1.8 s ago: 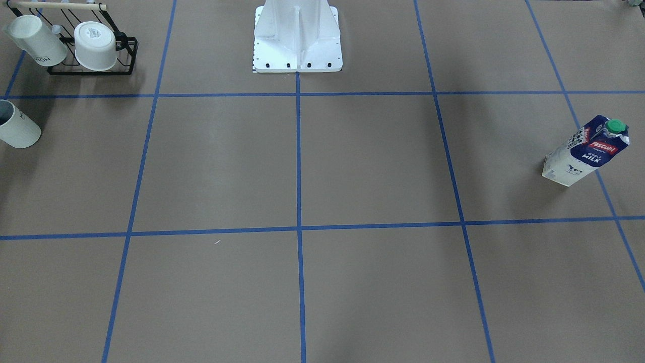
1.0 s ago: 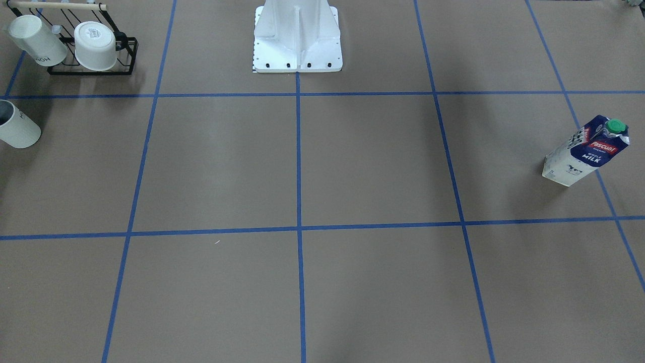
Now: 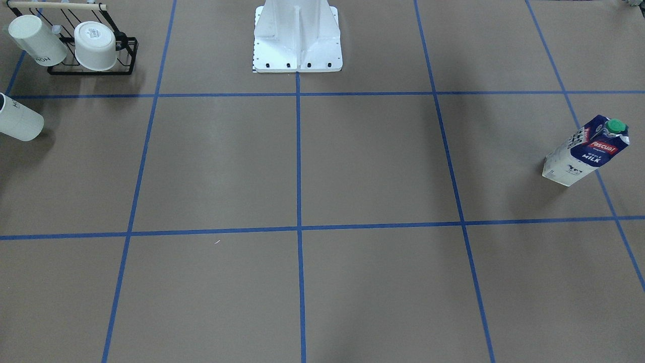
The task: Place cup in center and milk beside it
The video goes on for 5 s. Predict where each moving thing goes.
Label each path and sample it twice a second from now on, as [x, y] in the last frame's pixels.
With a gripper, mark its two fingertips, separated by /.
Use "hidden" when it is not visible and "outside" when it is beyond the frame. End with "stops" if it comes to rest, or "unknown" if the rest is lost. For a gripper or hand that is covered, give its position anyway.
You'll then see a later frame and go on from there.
white cup with grey interior: [15, 117] [64, 145] [113, 173] [170, 191] [234, 198] [279, 206] [281, 213] stops
robot's left gripper: outside outside outside outside outside outside outside outside outside/[621, 88] outside/[610, 102] [640, 125]/[597, 115]
robot's right gripper: outside outside [57, 175]/[55, 175] [185, 191]/[183, 191] [247, 203]/[245, 204] [263, 207]/[261, 207] [284, 209]/[260, 215] [280, 212]/[238, 221] [239, 209]/[193, 215] [220, 205]/[175, 211] [220, 205]/[175, 211]

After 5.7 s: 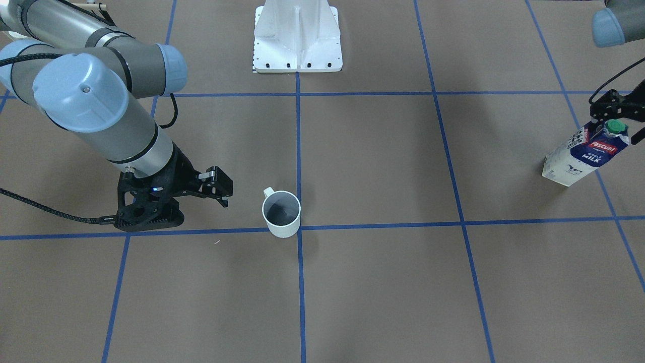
blue and white milk carton: [586, 151] [579, 152] [572, 153] [544, 160] [453, 186] [364, 211] [345, 208] [328, 205] [323, 207] stops
robot's left gripper: [631, 129]/[591, 118] [613, 131]/[584, 122] [599, 127]/[578, 120] [585, 135]/[561, 130] [483, 168]/[460, 166] [383, 194]/[360, 194] [355, 192]/[333, 192] [344, 193]/[322, 193] [348, 192]/[309, 192] [408, 186]/[360, 187] [545, 137]/[498, 138]
robot's right gripper: [224, 203]/[180, 209] [226, 202]/[182, 208] [226, 201]/[182, 208] [222, 202]/[178, 207] [196, 192]/[152, 198] [170, 191]/[125, 198] [159, 192]/[114, 200] [158, 192]/[113, 200] [154, 193]/[108, 201] [127, 195]/[83, 200] [7, 205]/outside

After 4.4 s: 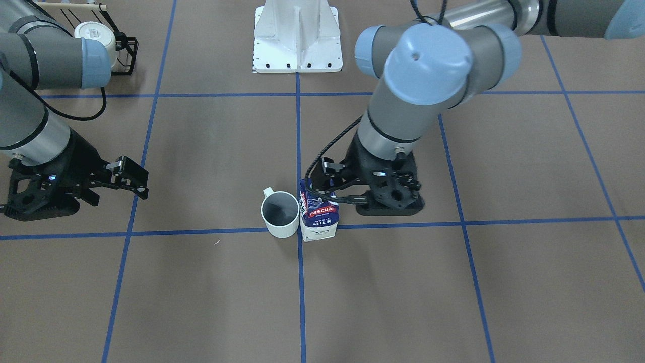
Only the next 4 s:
robot's left gripper: [391, 190]/[343, 190] [519, 142]/[472, 143] [642, 115]/[599, 122] outside outside outside outside stops
robot's right gripper: [136, 194]/[91, 200] [35, 204]/outside outside outside outside outside stops

